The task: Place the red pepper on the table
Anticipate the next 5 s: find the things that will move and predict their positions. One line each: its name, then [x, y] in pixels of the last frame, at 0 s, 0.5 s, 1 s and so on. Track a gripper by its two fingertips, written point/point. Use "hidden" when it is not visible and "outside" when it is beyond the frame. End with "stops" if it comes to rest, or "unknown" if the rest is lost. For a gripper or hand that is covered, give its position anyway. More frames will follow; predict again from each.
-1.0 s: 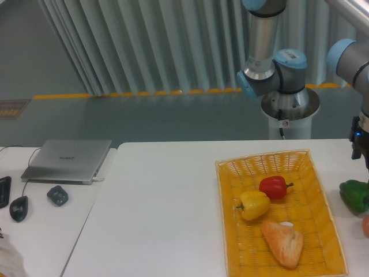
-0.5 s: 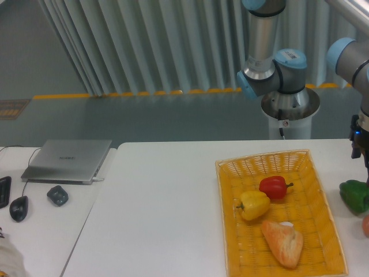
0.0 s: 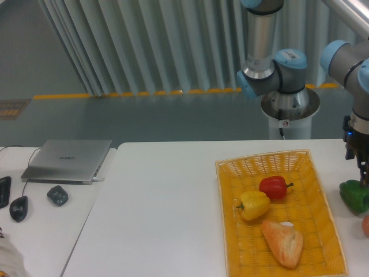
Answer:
red bell pepper: [274, 188] [274, 188] [274, 188] [274, 188] [274, 188] [274, 188] [273, 188] [276, 185] [280, 183] [311, 170] [368, 166]
gripper: [364, 184]/[350, 159] [343, 181]/[335, 155] [293, 179]/[287, 156] [280, 187]/[275, 164] [280, 194]/[276, 170] [282, 195]/[277, 172] [281, 198]/[277, 175] [283, 196]/[280, 182] [288, 189]/[285, 176] [323, 176]/[317, 163] outside

